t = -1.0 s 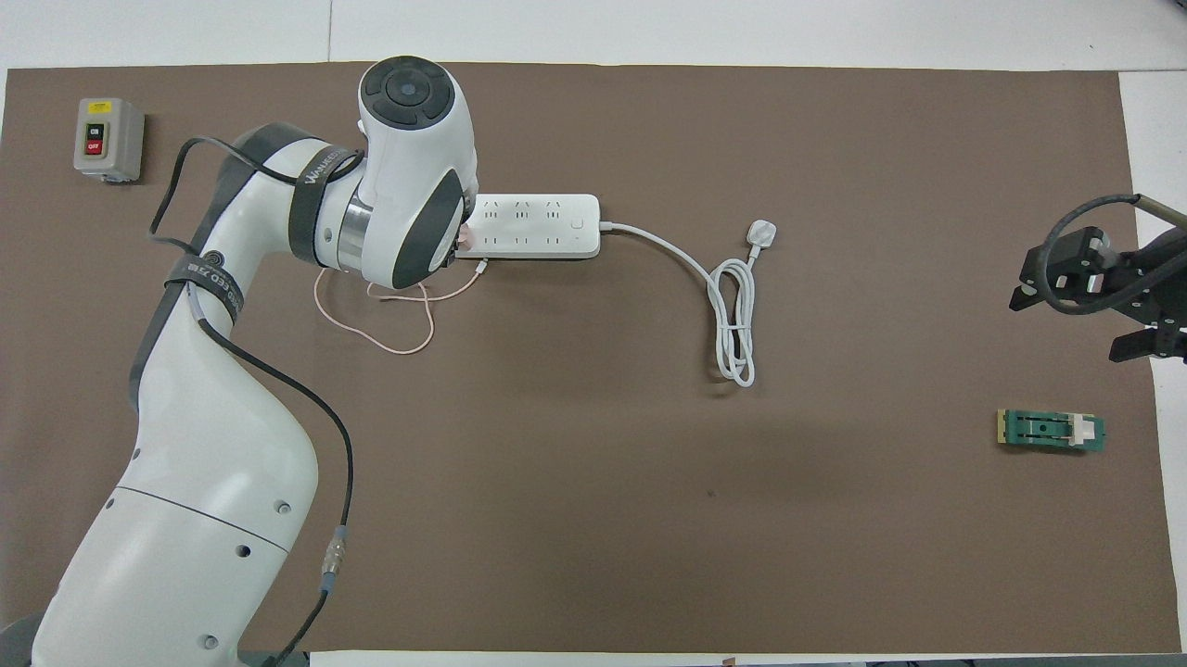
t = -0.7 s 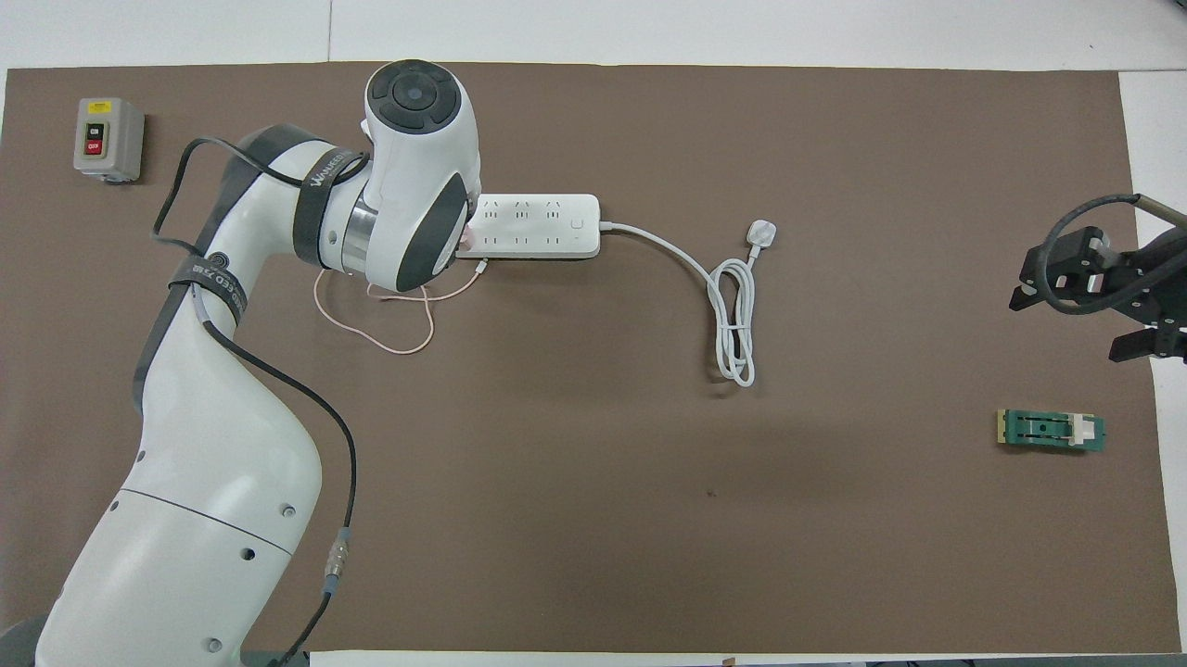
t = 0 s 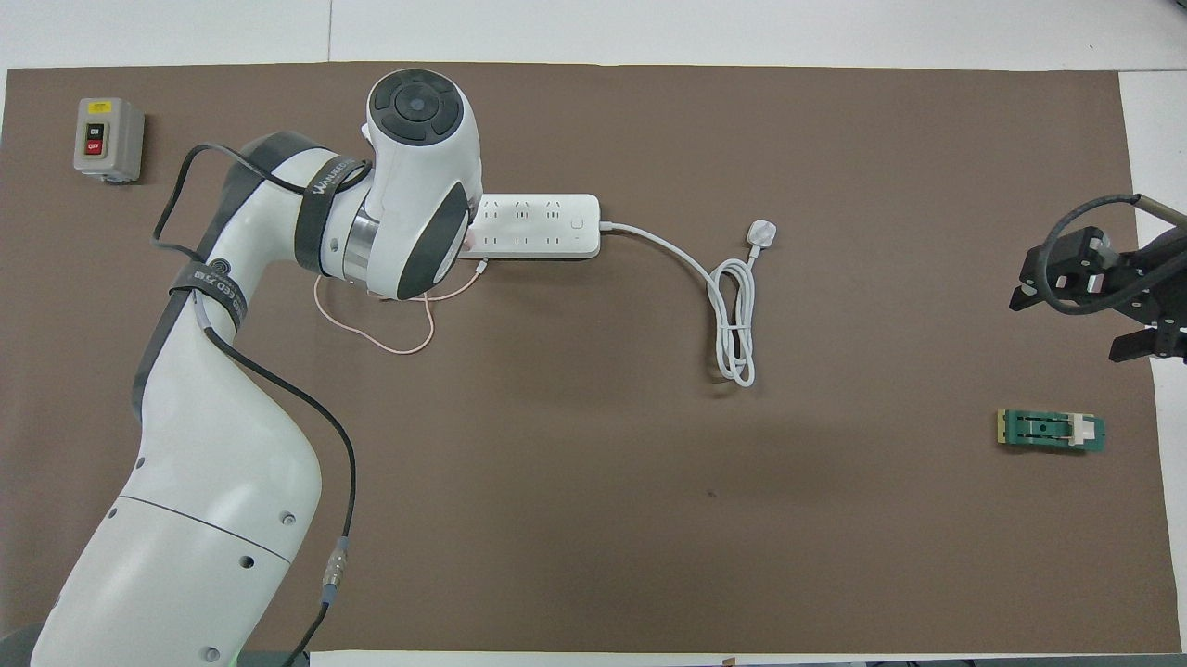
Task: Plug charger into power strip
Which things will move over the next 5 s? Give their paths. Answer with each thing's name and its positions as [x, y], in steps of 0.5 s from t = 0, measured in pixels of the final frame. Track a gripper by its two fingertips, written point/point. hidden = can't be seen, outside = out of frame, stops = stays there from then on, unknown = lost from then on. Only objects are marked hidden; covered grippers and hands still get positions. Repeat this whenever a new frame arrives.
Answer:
robot's left gripper: [454, 223]/[450, 244] [454, 223]/[451, 245] [454, 223]/[451, 245] [454, 223]/[450, 244] [454, 223]/[451, 245] [456, 207]/[448, 258] [456, 200]/[446, 264] [400, 173]/[380, 246] [348, 184]/[313, 259] [137, 201]/[61, 259] [36, 273]/outside
robot's right gripper: [1113, 347]/[1019, 300] [1122, 328]/[1027, 290] [1139, 292]/[1039, 279] [1138, 296]/[1038, 286] stops

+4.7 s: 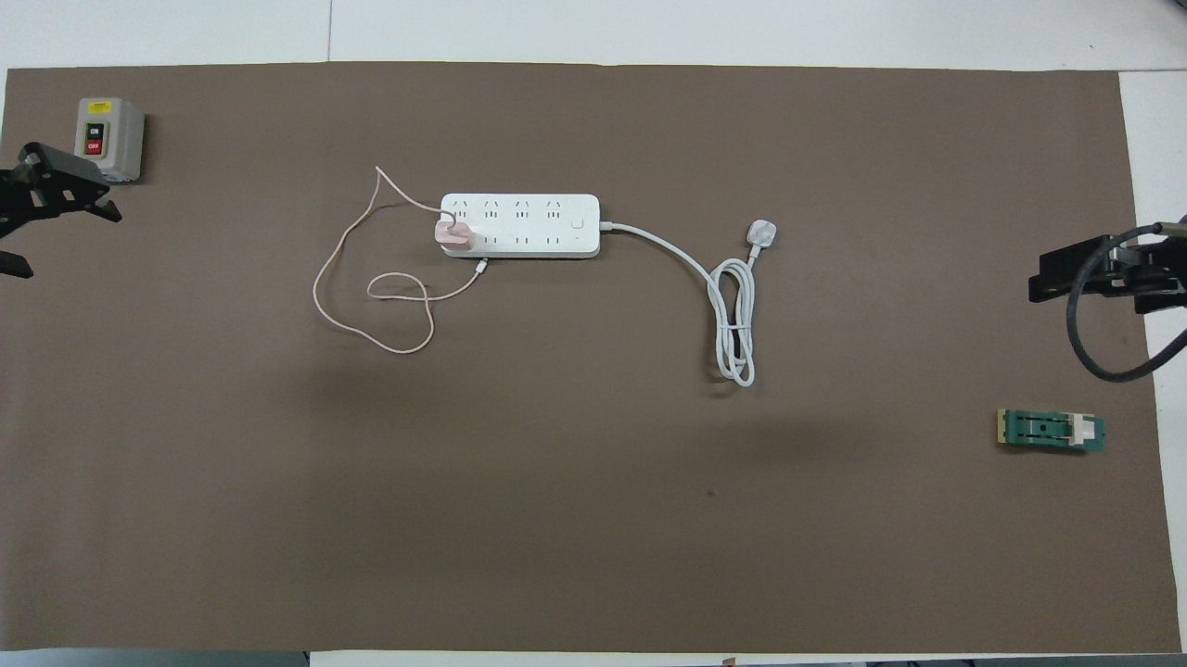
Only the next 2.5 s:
robot's left gripper: [84, 229]/outside [4, 296]/outside [87, 310]/outside [161, 304]/[63, 320] [141, 312]/[38, 313] [137, 311]/[33, 316]

